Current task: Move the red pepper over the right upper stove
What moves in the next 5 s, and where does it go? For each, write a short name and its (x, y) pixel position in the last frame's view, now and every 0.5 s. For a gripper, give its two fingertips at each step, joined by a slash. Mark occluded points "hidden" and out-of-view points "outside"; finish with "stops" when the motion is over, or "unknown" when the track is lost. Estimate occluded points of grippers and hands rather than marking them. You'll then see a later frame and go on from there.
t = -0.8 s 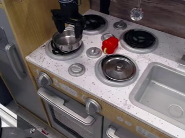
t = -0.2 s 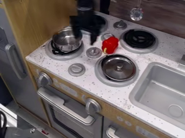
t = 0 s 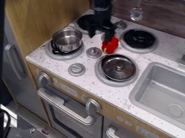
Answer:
red pepper: (110, 45) (110, 45) (110, 45) (111, 45) (111, 45) (112, 41) (114, 34) (133, 34) (143, 36) (142, 35) (139, 33)
black robot gripper: (91, 37)/(106, 44) (107, 40)/(122, 47) (102, 40)/(117, 46) (102, 42)/(117, 48) (102, 45)/(116, 50) (103, 42)/(117, 47) (105, 34)/(119, 39) (124, 34)/(137, 39) (135, 38)/(148, 43) (134, 37)/(147, 42) (121, 32)/(135, 36)

